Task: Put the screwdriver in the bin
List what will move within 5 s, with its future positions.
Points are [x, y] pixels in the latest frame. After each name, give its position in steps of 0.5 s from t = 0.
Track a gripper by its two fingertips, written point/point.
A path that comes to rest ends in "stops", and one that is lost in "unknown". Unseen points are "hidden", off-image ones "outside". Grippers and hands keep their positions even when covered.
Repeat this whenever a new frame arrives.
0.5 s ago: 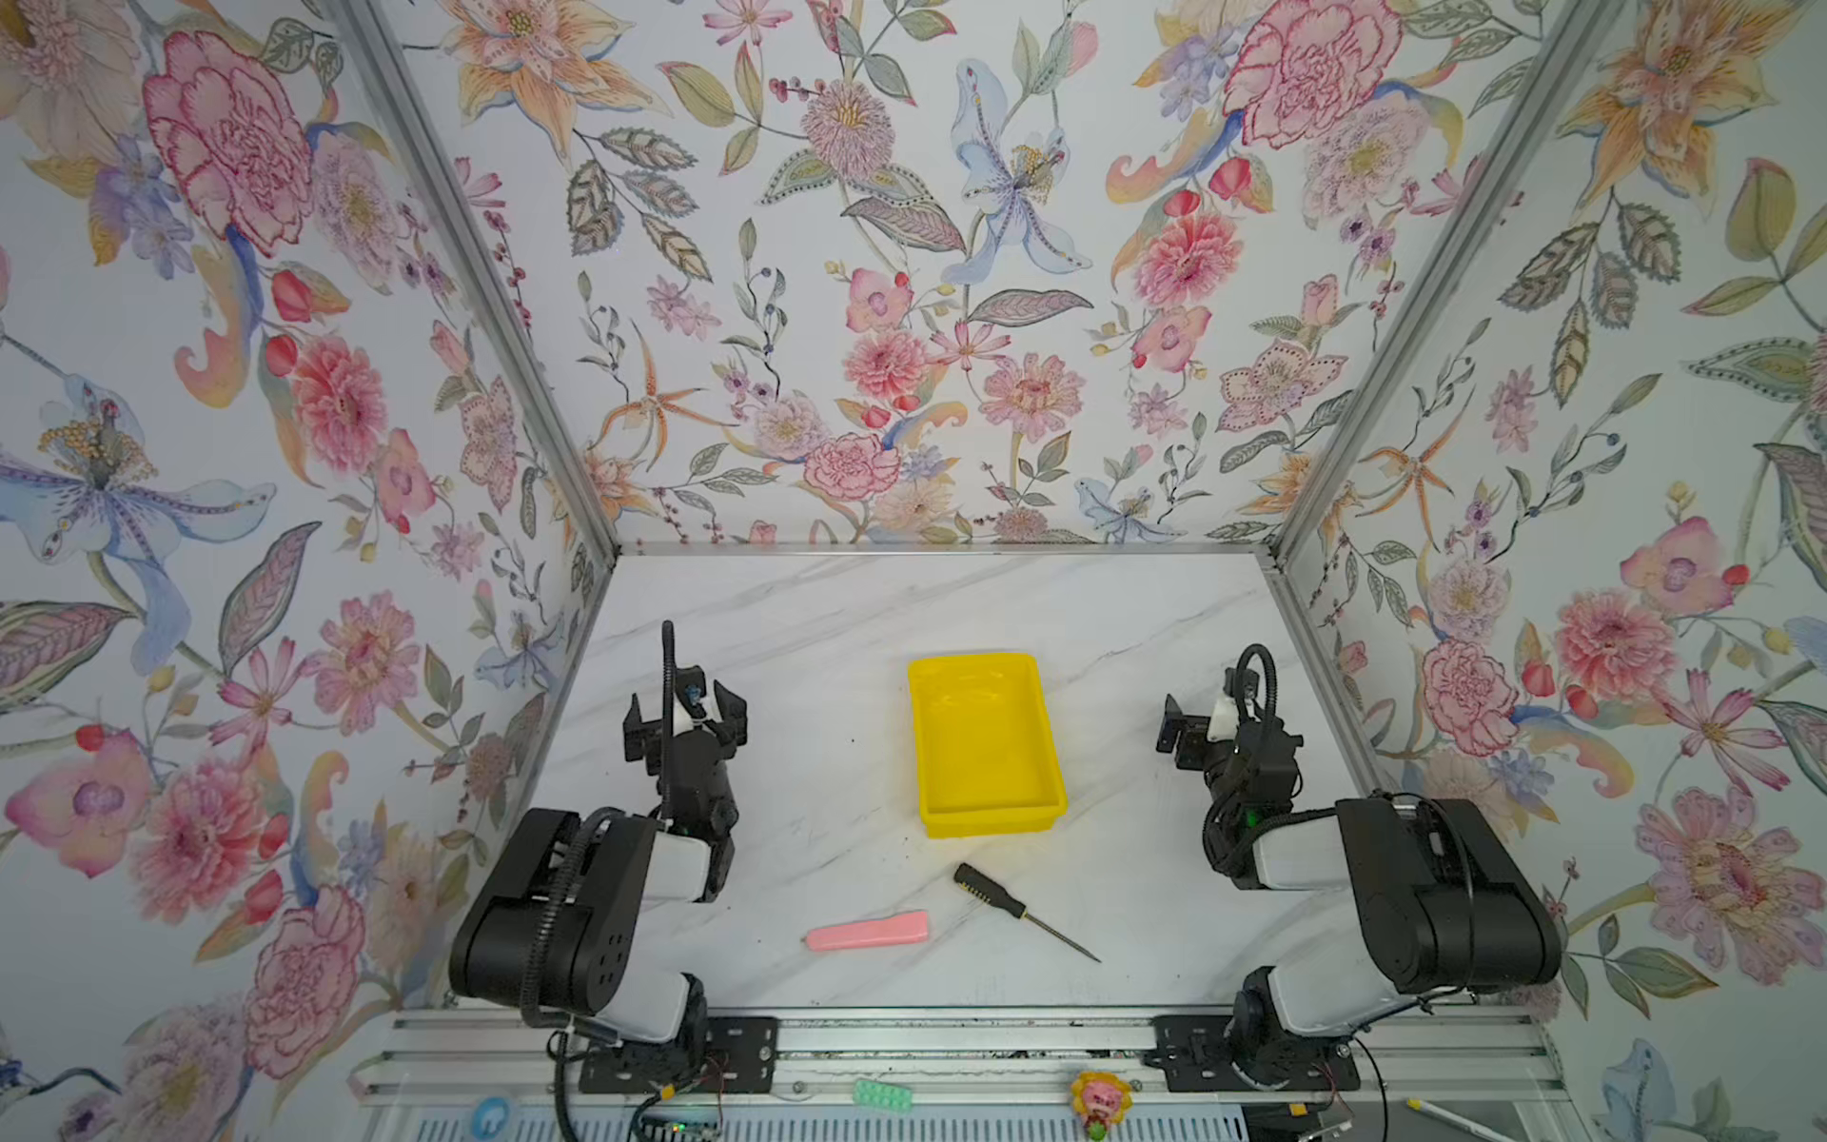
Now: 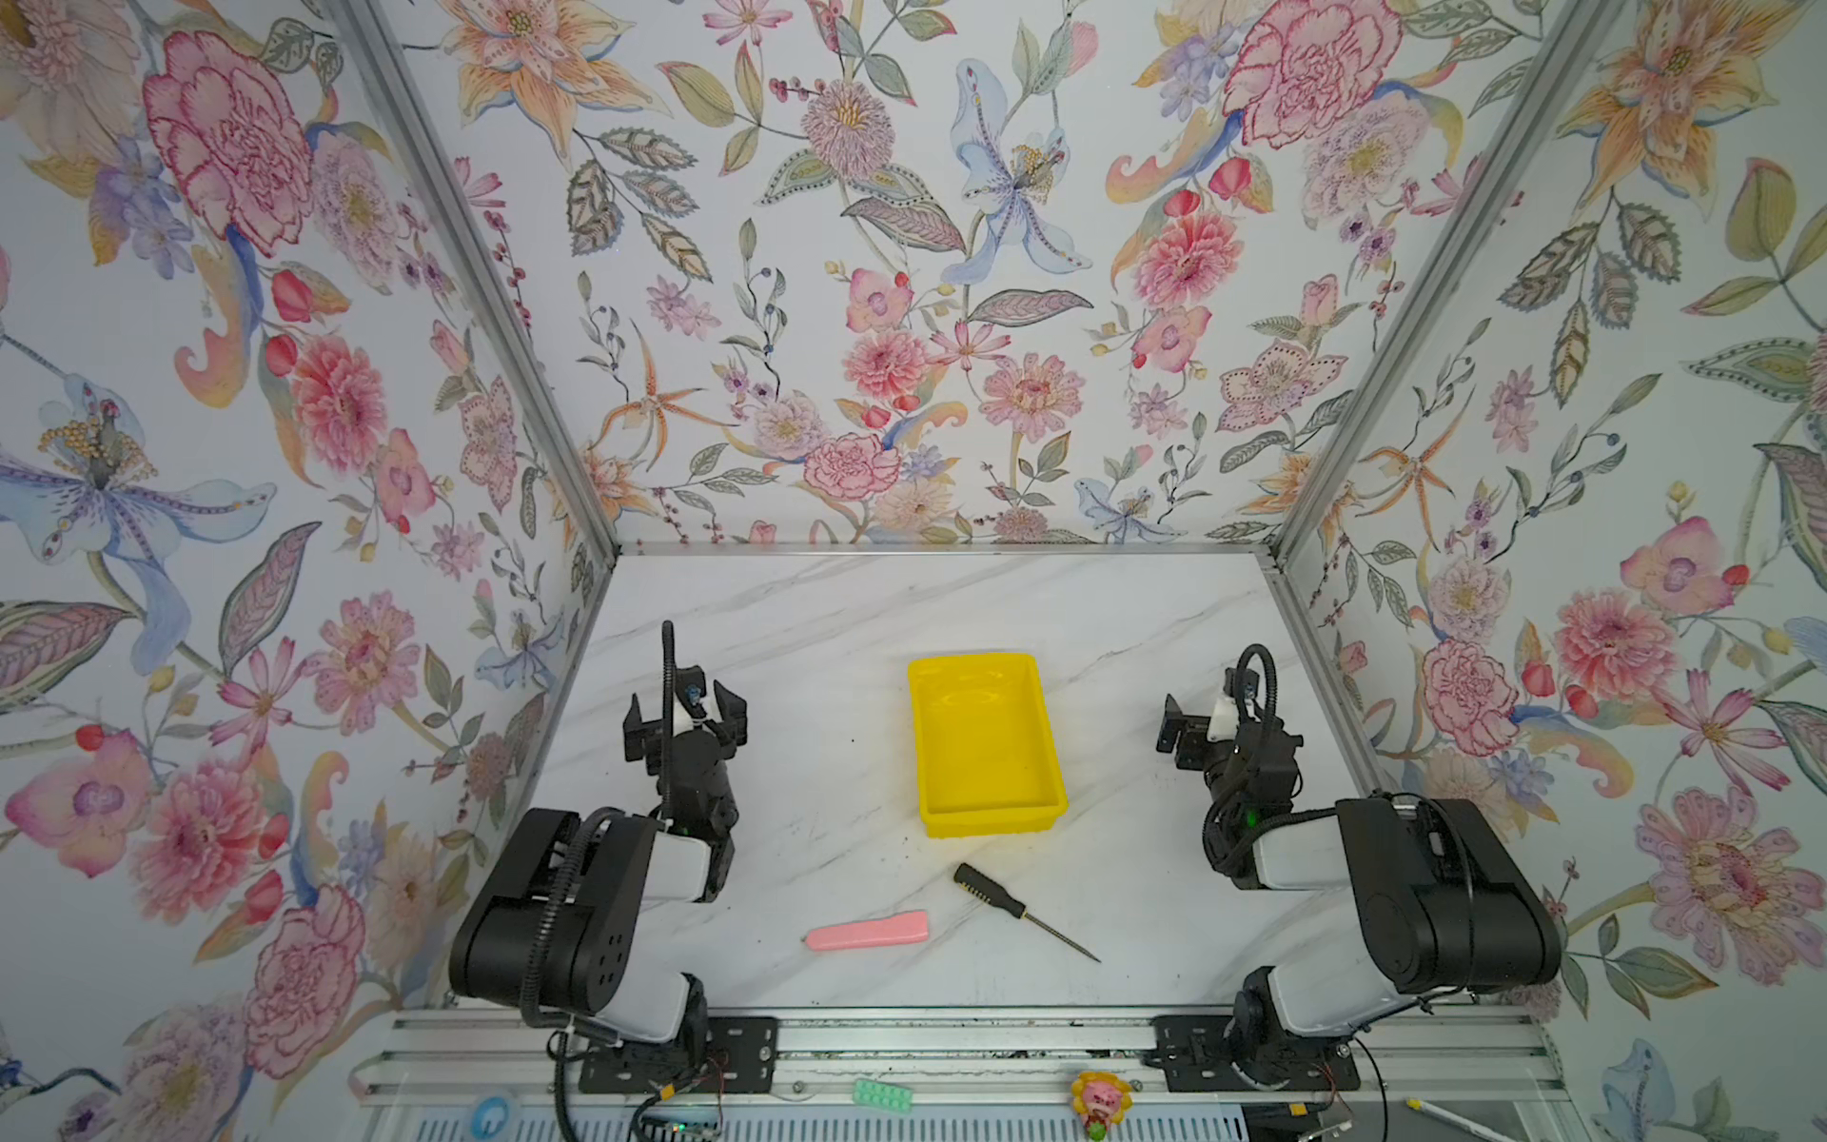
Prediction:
black-handled screwdriver: [1019, 908] [1019, 908] [1019, 908] [1019, 908] [1019, 908] [1019, 908] [1016, 922] [1009, 828] [1002, 734] [996, 707] [990, 724]
left gripper: [634, 697]/[717, 685] [666, 687]/[742, 680] [698, 678]/[768, 676] [731, 668]/[794, 671] [769, 725]/[821, 725] [808, 782]/[848, 779] [808, 782]/[845, 779] [808, 767]/[850, 762] [808, 751]/[855, 744] [813, 750]/[861, 742] [822, 757]/[867, 750]
right gripper: [1170, 697]/[1247, 702] [1127, 736]/[1199, 734] [1083, 775]/[1150, 765] [1039, 814]/[1102, 797] [1000, 855]/[1047, 834] [962, 896]/[993, 871] [959, 891]/[979, 873] [963, 792]/[983, 778] [966, 693]/[986, 683] [963, 668]/[983, 658] [954, 692]/[974, 680]

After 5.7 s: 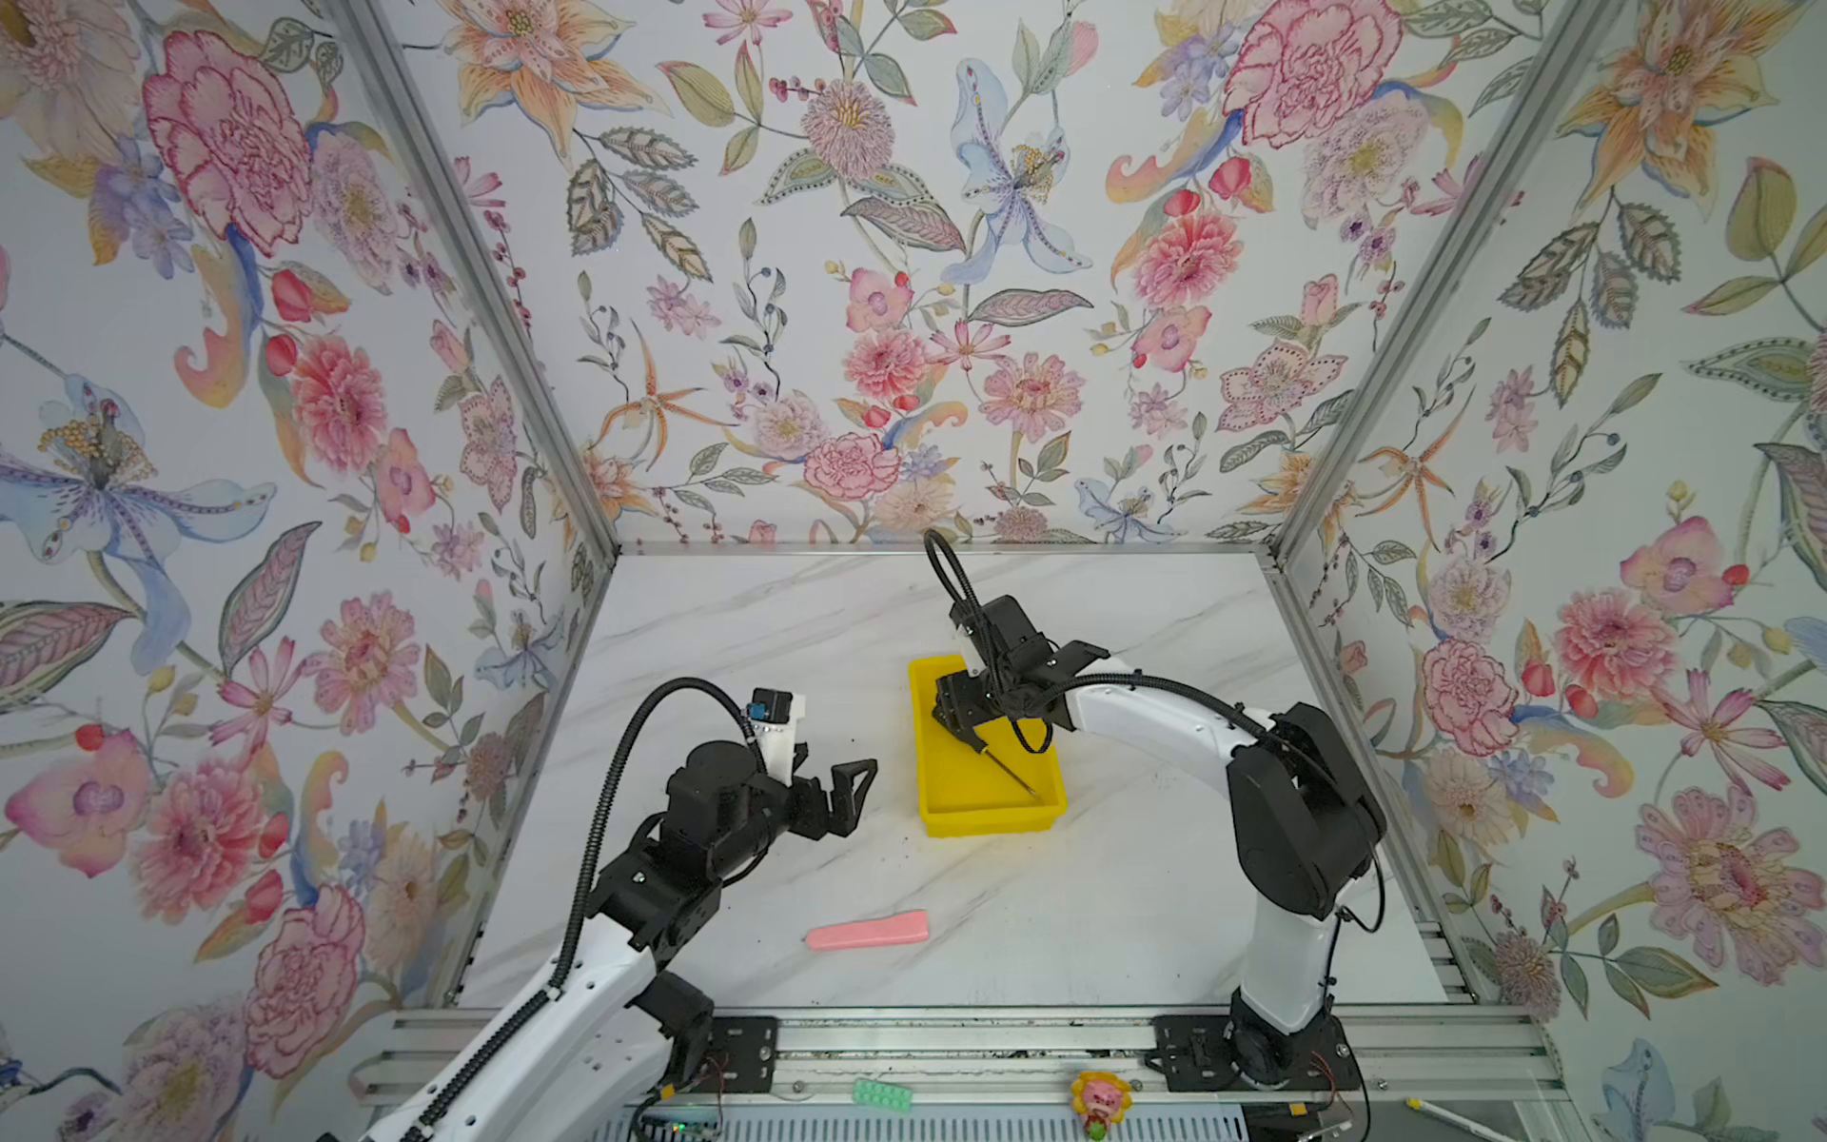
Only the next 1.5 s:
left gripper: [833, 768]/[876, 762] [714, 708]/[791, 705] [611, 725]/[696, 708] [639, 708]/[719, 697]
right gripper: [942, 725]/[962, 711] [1073, 645]/[1145, 642] [1176, 739]/[1247, 739] [1162, 688]/[1236, 694]

